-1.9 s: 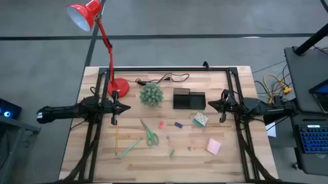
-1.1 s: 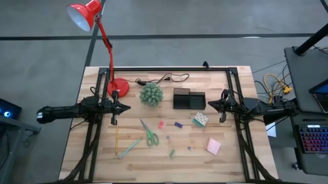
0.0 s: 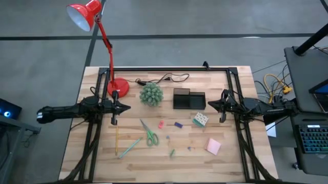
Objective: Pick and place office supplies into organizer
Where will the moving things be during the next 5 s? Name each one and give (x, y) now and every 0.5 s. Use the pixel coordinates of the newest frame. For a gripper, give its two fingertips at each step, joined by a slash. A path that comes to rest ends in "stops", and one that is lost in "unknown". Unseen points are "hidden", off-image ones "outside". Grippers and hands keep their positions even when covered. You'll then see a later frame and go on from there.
robot's left gripper: (130, 108)/(130, 108) (130, 108)/(130, 108) (130, 108)/(130, 108) (130, 107)/(130, 107) (129, 100)/(129, 101) (128, 92)/(130, 97) (130, 96)/(131, 102) (131, 98)/(131, 104) (129, 96)/(129, 103) stops
robot's right gripper: (208, 103)/(208, 103) (208, 103)/(208, 103) (208, 102)/(208, 102) (209, 101)/(209, 101) (207, 101)/(207, 97) (198, 100)/(199, 95) (195, 114)/(197, 109) (201, 120)/(204, 116) (195, 125)/(199, 120) (196, 123)/(199, 119) (196, 122)/(199, 118)

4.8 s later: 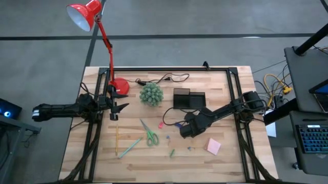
robot's right gripper: (196, 122)/(199, 118) (196, 122)/(199, 118) (198, 121)/(201, 119) (200, 121)/(200, 121) (198, 121)/(198, 121) (194, 115)/(194, 115) (197, 105)/(197, 105) (196, 100)/(196, 100) (197, 99)/(197, 99) (196, 101)/(196, 100) (196, 101)/(196, 97)

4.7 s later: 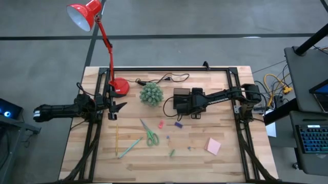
robot's right gripper: (196, 102)/(196, 100) (196, 100)/(196, 96) (189, 107)/(191, 103) (177, 127)/(178, 122) (178, 126)/(180, 120) (179, 127)/(181, 122) (179, 128)/(181, 122) (179, 126)/(180, 124) (179, 125)/(179, 124) (178, 124)/(178, 124) (178, 126)/(181, 120)

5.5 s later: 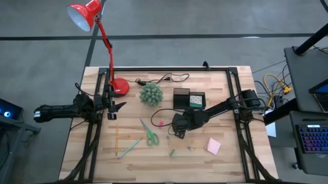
robot's right gripper: (178, 126)/(181, 119) (180, 126)/(181, 123) (181, 124)/(181, 123) (181, 122)/(181, 121) (180, 121)/(180, 120) (179, 110)/(180, 109) (182, 104)/(183, 103) (183, 104)/(183, 103) (177, 111)/(178, 109) (172, 142)/(171, 136) (172, 154)/(169, 148)

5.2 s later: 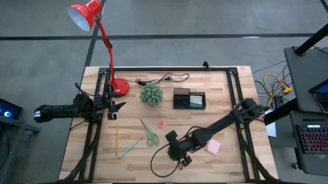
robot's right gripper: (172, 154)/(169, 149) (173, 155)/(170, 151) (173, 154)/(171, 151) (172, 153)/(172, 152) (171, 140)/(171, 139) (175, 121)/(175, 121) (177, 105)/(177, 105) (181, 103)/(181, 103) (180, 104)/(181, 101) (180, 104)/(181, 101) (180, 107)/(180, 101)

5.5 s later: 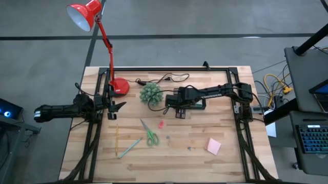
robot's right gripper: (179, 108)/(180, 100) (173, 110)/(174, 103) (166, 129)/(169, 122) (165, 139)/(169, 132) (165, 139)/(169, 134) (165, 140)/(169, 134) (165, 141)/(169, 135) (166, 139)/(169, 133) (167, 137)/(169, 134) (168, 136)/(168, 135) (170, 135)/(170, 133)

